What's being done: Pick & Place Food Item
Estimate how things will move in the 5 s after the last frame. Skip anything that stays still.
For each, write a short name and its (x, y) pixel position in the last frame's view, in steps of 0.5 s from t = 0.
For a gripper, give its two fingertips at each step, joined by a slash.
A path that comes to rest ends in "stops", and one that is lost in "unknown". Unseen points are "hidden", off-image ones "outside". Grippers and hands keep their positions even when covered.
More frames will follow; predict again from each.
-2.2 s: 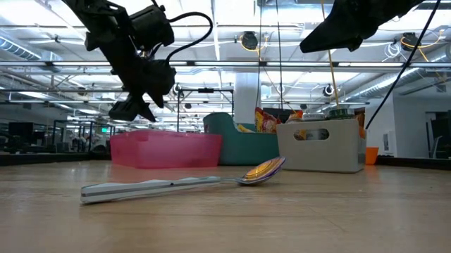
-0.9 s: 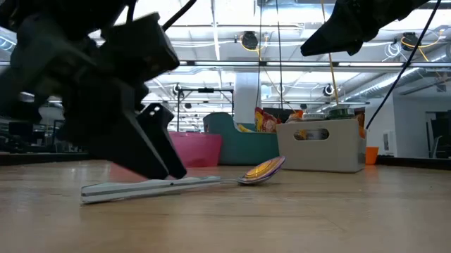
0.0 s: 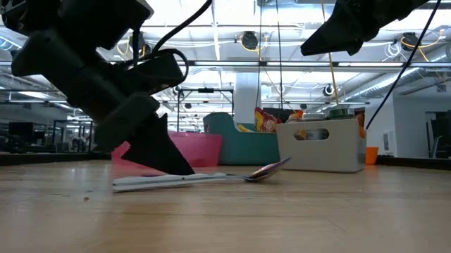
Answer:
iridescent metal spoon: (223, 173) (228, 172) (228, 172) (228, 172) (225, 173) (221, 104) (205, 82) (181, 102) (161, 118) hidden hidden
robot's left gripper: (173, 181)/(174, 192) (204, 157)/(199, 171) (238, 141)/(234, 146) (236, 171)/(229, 181) (228, 186)/(228, 187) (241, 113)/(241, 113) (222, 55)/(222, 55) (182, 102)/(182, 101) (166, 116)/(169, 115) (159, 119)/(171, 114) (199, 83)/(203, 68)

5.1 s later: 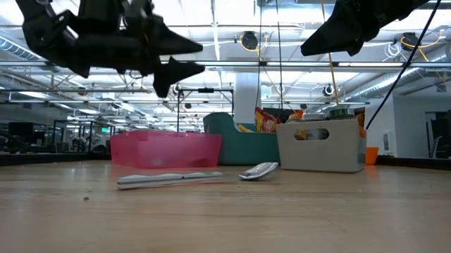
spoon with white and teal handle: (197, 177) (197, 177) (197, 177) (198, 175) (205, 169) (212, 160) (235, 107) (187, 78) (167, 107) (154, 126) (153, 142)
robot's left gripper: (204, 71)/(203, 53) (230, 50)/(220, 27) (277, 128)/(278, 120) (260, 172)/(261, 170) (256, 174)/(257, 175) (266, 161)/(266, 161) (282, 73)/(282, 72) (198, 41)/(198, 41) (170, 75)/(170, 75) (152, 98)/(153, 98) (142, 103)/(144, 103)

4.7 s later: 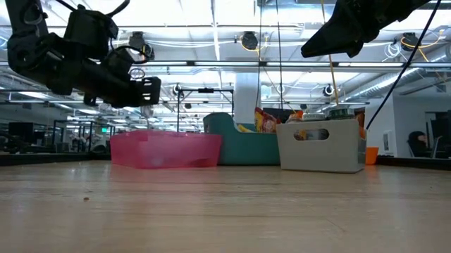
spoon with white and teal handle: (149, 132) (156, 148) (162, 161) stops
robot's left gripper: (147, 101)/(149, 101) (140, 105)/(145, 104) (166, 106)/(174, 103) (195, 58)/(198, 51) (186, 8)/(183, 1) (178, 40)/(175, 35) (149, 48)/(147, 43) (111, 28)/(107, 22) (118, 45)/(116, 40) (120, 56)/(118, 53) (121, 57)/(119, 55)
robot's right gripper: (306, 51)/(306, 54) (306, 51)/(306, 54) (306, 51)/(306, 54) (306, 52)/(306, 54) (306, 52)/(306, 54) (306, 52)/(307, 54) (308, 53)/(308, 55) (308, 53)/(307, 55) (307, 52)/(307, 54) (314, 42)/(313, 45) outside

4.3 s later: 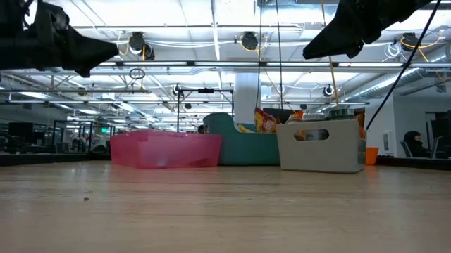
robot's left gripper: (120, 49)/(117, 45) (121, 58)/(119, 54) stops
robot's right gripper: (307, 52)/(307, 54) outside outside outside outside outside outside outside (439, 3)/(426, 10) (441, 38)/(428, 43) (441, 38)/(428, 43)

